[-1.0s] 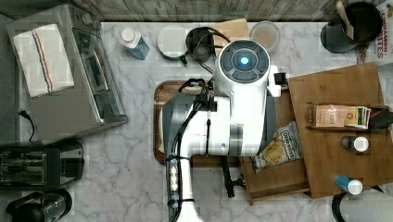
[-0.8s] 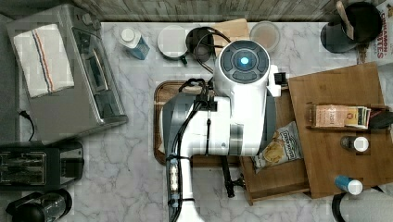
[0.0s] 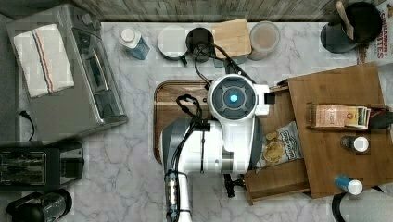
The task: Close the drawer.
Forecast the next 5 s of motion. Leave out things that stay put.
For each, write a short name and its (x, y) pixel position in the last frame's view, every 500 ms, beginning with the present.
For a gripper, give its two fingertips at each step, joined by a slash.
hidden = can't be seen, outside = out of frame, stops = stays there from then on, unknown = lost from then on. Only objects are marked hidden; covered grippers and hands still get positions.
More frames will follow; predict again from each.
wooden drawer with black handle: (276, 144) (276, 144) (276, 144) (276, 144) (276, 144) (278, 143) (279, 143) (295, 140) (311, 136) (330, 133) (333, 133)
bag of potato chips: (274, 147) (274, 147) (274, 147) (274, 147) (274, 147) (275, 147) (276, 147) (290, 145) (305, 142) hidden hidden
gripper: (226, 103)/(222, 99) (204, 106)/(200, 103) (195, 119)/(189, 119) (192, 126)/(187, 126) (187, 146)/(182, 146) (205, 158)/(200, 159) (222, 157)/(218, 158) (237, 150)/(232, 151) (255, 142)/(251, 143) (279, 133)/(275, 135) (280, 134)/(275, 135)

